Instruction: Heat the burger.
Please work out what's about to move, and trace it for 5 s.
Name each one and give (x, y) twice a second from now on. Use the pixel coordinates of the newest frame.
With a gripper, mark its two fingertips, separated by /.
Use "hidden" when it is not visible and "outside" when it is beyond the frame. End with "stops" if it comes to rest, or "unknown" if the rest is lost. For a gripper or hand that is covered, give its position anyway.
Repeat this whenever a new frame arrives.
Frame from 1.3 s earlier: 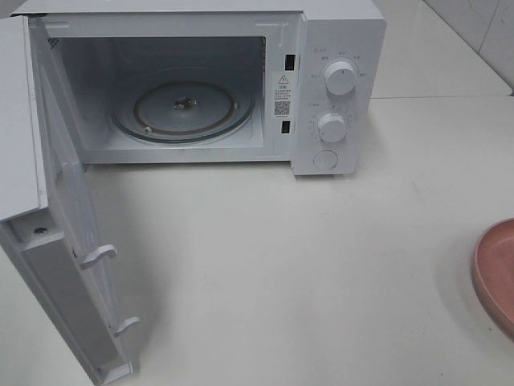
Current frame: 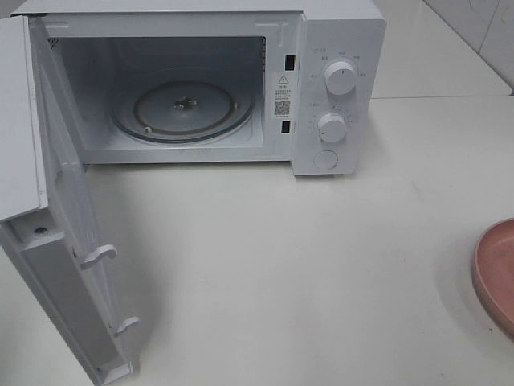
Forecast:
white microwave door: (58, 197) (58, 197) (58, 197) (58, 197) (77, 188) (119, 162) (151, 134) (161, 115) (163, 104) (163, 102) (163, 99)
black robot gripper: outside outside outside outside outside (85, 153)/(65, 208) (145, 127)/(138, 172) (189, 102)/(198, 140) (218, 85)/(238, 118) (231, 78)/(251, 110) (245, 71)/(265, 101)

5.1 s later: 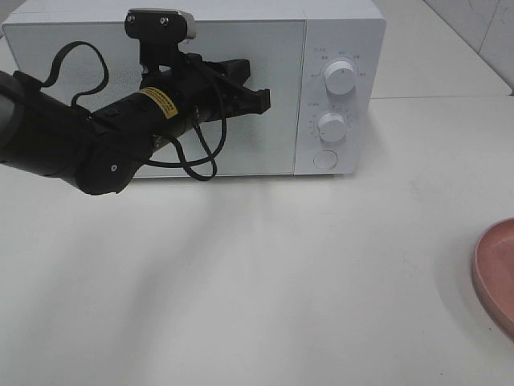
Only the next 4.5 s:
black robot gripper: (247, 69)/(267, 100) (256, 93)/(276, 119) (267, 169)/(275, 196) (247, 208)/(243, 240) outside outside outside outside outside outside

